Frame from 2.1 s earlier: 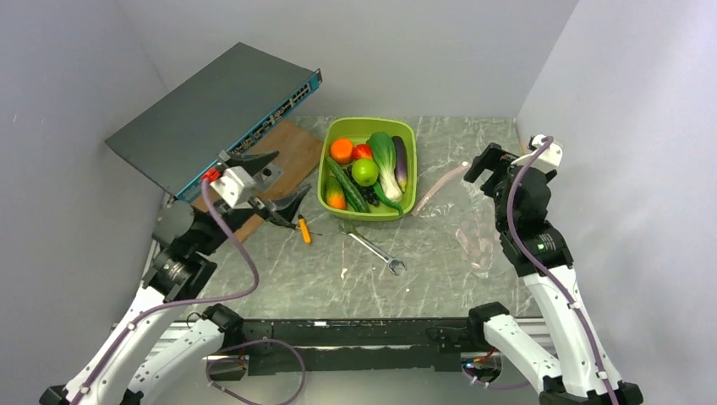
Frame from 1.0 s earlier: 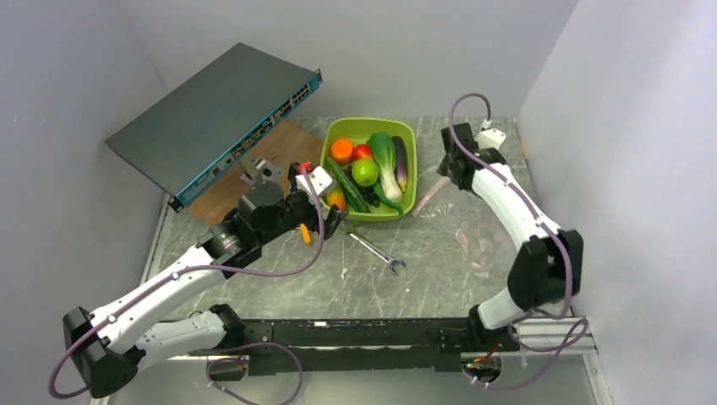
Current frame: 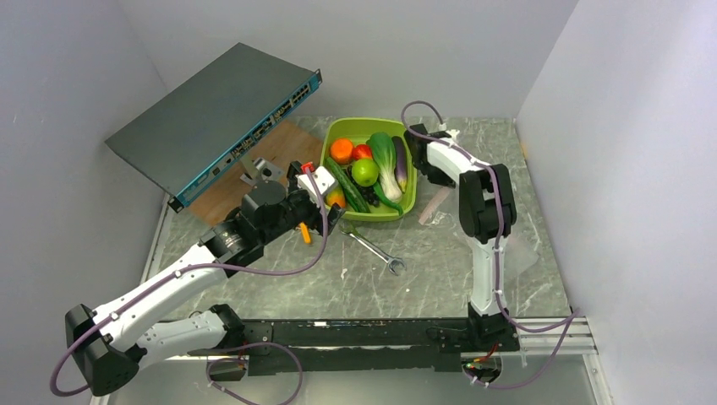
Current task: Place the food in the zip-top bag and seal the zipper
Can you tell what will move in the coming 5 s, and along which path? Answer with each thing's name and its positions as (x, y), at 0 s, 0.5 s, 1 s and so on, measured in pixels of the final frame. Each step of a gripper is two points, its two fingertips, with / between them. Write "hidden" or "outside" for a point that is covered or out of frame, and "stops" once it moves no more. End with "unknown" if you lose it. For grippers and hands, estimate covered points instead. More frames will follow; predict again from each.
clear zip-top bag with pink zipper: (477, 228) (478, 236) (474, 236) (473, 237) (474, 237) (474, 236) (473, 237) (473, 239) (471, 235) (475, 212) (456, 225)
green apple: (365, 171) (365, 171) (365, 171) (365, 171) hidden hidden hidden (381, 189) (425, 223) stops
robot's left gripper: (319, 181)/(345, 208) (323, 182)/(348, 209) (346, 198)/(371, 214) (369, 195)/(396, 192) (360, 175)/(387, 175) (353, 165)/(383, 166) (357, 170)/(373, 171) (372, 186)/(391, 189) (422, 221)/(436, 222) (418, 222)/(434, 221) (421, 213)/(436, 211)
robot's right gripper: (454, 187)/(455, 187) (467, 189)/(467, 189) (454, 195)/(455, 195) (452, 200)/(452, 200) (458, 198)/(459, 198) (456, 199)/(457, 199) (455, 200)/(455, 200) (452, 207)/(452, 207) (444, 204)/(445, 204) (440, 200)/(440, 200) (430, 202)/(430, 202)

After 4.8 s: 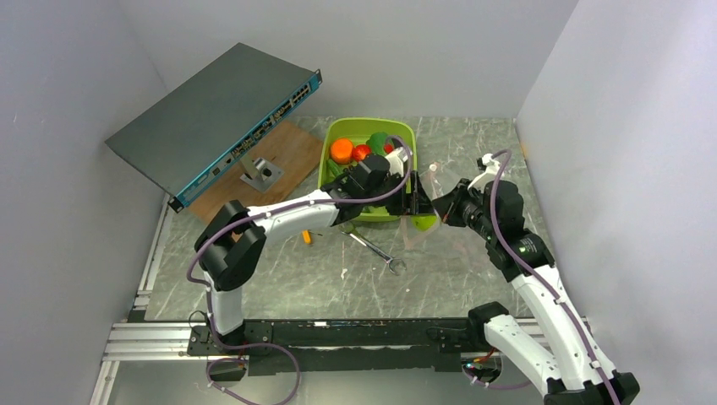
clear zip-top bag with pink zipper: (459, 224) (450, 227) (455, 231) (465, 232) (467, 232) (467, 232) (467, 232) (465, 232) (452, 230) (439, 228) (437, 227)
green apple: (425, 217) (431, 235) (457, 254) (471, 261) (473, 262) (473, 262) (473, 262) (472, 262) (462, 255) (448, 249) (445, 248)
long green chili pepper: hidden hidden hidden (384, 199) (384, 199) (387, 197) (383, 204) (357, 226) (346, 245) (377, 251) (395, 247)
robot's left gripper: (421, 212)/(437, 212) (414, 214)/(435, 214) (397, 198)/(421, 205) (352, 196)/(383, 192) (366, 199)/(381, 190) (384, 200)/(391, 194) (382, 199)/(385, 197) (357, 210)/(360, 210) (348, 236)/(351, 239) (372, 252)/(374, 255) (397, 241)/(399, 241)
robot's right gripper: (433, 202)/(433, 202) (430, 202)/(430, 202) (440, 202)/(441, 202) (459, 203)/(459, 203) (458, 203)/(458, 203) (458, 202)/(458, 203) (459, 202)/(460, 202) (458, 203)/(458, 203) (438, 201)/(438, 201) (421, 204)/(422, 204) (416, 208)/(416, 208)

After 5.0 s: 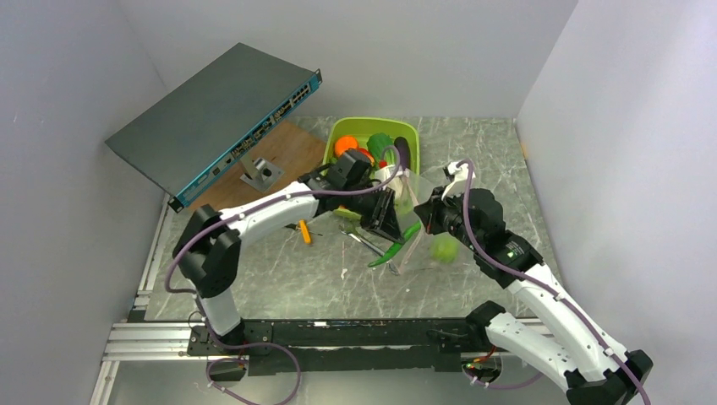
clear zip-top bag with pink zipper: (437, 227) (437, 227) (438, 227) (438, 202) (438, 200) (455, 209) (478, 229) (470, 237) stops
green apple: (445, 248) (446, 248) (447, 249) (434, 235) (425, 230) (441, 239) (477, 260) (484, 266) stops
long green chili pepper: (397, 246) (407, 245) (417, 246) (428, 233) (431, 225) (448, 227) (473, 249) stops
robot's left gripper: (401, 242)/(403, 242) (406, 234)/(412, 233) (384, 220)/(399, 225) (370, 235)/(388, 243) (360, 217)/(383, 226) (355, 209)/(380, 217) (356, 202)/(382, 212) (342, 192)/(367, 197) (344, 184)/(362, 183) (349, 195)/(363, 189) (351, 194)/(360, 190)
robot's right gripper: (416, 208)/(416, 208) (415, 208)/(415, 208) (417, 207)/(418, 206) (440, 190)/(441, 190) (465, 185)/(466, 185) (480, 184)/(481, 184) (507, 200)/(508, 200) (474, 205)/(474, 205) (469, 203)/(470, 203) stops

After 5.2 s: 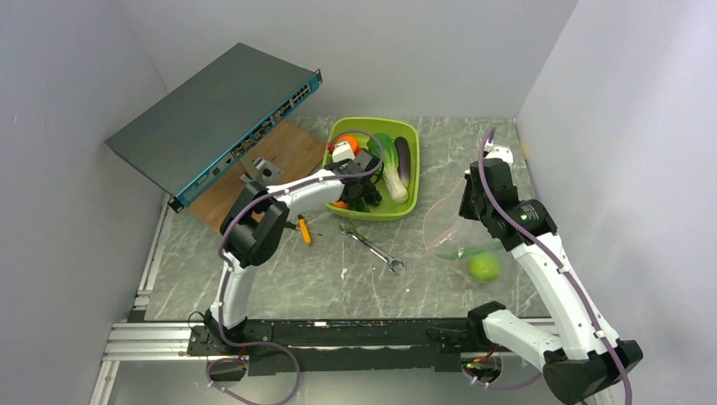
dark green cucumber: (350, 186) (367, 192) (389, 210) (404, 230) (418, 235) (428, 225) (432, 224) (433, 224) (435, 226) (441, 235) (452, 244)
robot's left gripper: (352, 193)/(359, 191) (367, 184)/(374, 183) (376, 220)/(381, 222) (399, 245)/(402, 243) (410, 243)/(413, 239) (424, 229)/(428, 226) (429, 228)/(434, 225) (429, 229)/(434, 225) (438, 224)/(443, 221) (428, 233)/(440, 231) (413, 232)/(431, 231)
robot's right gripper: (468, 203)/(468, 203) (466, 204)/(467, 204) (459, 206)/(460, 206) (453, 206)/(454, 206) (450, 205)/(451, 205) (449, 205)/(449, 205) (448, 205)/(448, 205) (448, 204)/(449, 204) (452, 203)/(453, 203) (448, 205)/(448, 205) (446, 205)/(446, 205)

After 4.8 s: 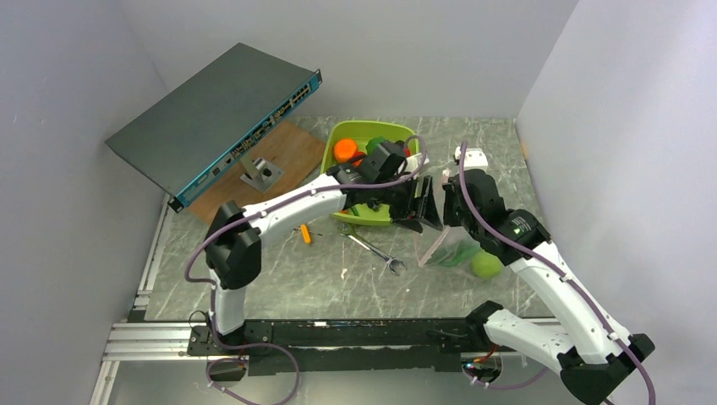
clear zip-top bag with pink zipper: (465, 235) (458, 218) (475, 211) (496, 220) (474, 237) (475, 237) (475, 237) (473, 237) (472, 237) (466, 235) (460, 232)
green apple: (486, 263) (458, 251) (464, 244) (507, 254) (493, 266) (494, 266) (494, 266) (493, 266) (492, 266) (487, 264) (480, 258)
long green chili pepper: (463, 255) (452, 239) (465, 229) (493, 247) (471, 261) (474, 262) (474, 262) (472, 262) (471, 261) (467, 259) (462, 255)
dark green cucumber: (454, 248) (447, 234) (464, 226) (491, 244) (467, 258) (469, 258) (469, 258) (467, 258) (466, 258) (461, 256) (457, 252)
orange-green mango: hidden (336, 199) hidden hidden hidden (336, 199) (336, 199) (338, 199) (356, 206) (393, 227) (420, 243)
robot's left gripper: (422, 230)/(441, 229) (384, 214)/(403, 217) (360, 212)/(382, 215) (359, 206)/(381, 209) (343, 204)/(365, 206) (330, 191)/(353, 193) (327, 195)/(347, 194) (330, 196)/(345, 196) (345, 186)/(360, 187) (394, 224)/(402, 229) (420, 238)/(427, 238)
robot's right gripper: (447, 205)/(447, 205) (457, 193)/(458, 193) (500, 190)/(500, 190) (493, 195)/(493, 196) (460, 207)/(460, 207) (463, 208)/(463, 208) (460, 208)/(460, 208) (459, 208)/(459, 208) (458, 208)/(458, 208) (450, 204)/(451, 204) (445, 206)/(445, 206)

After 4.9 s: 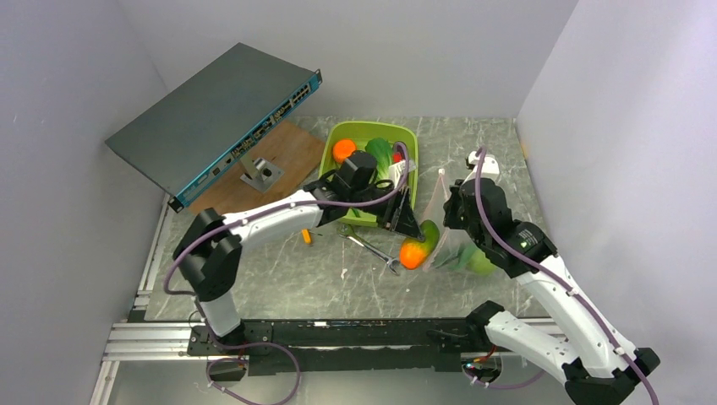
orange-green mango: (419, 245) (425, 238) (428, 230) (450, 229) (452, 232) stops
robot's left gripper: (417, 237)/(423, 239) (423, 230)/(430, 228) (421, 223)/(431, 221) (410, 215)/(429, 215) (378, 206)/(401, 210) (340, 200)/(365, 200) (354, 174)/(373, 169) (356, 171)/(372, 161) (357, 165)/(368, 157) (363, 163)/(363, 163) (360, 155)/(368, 150)

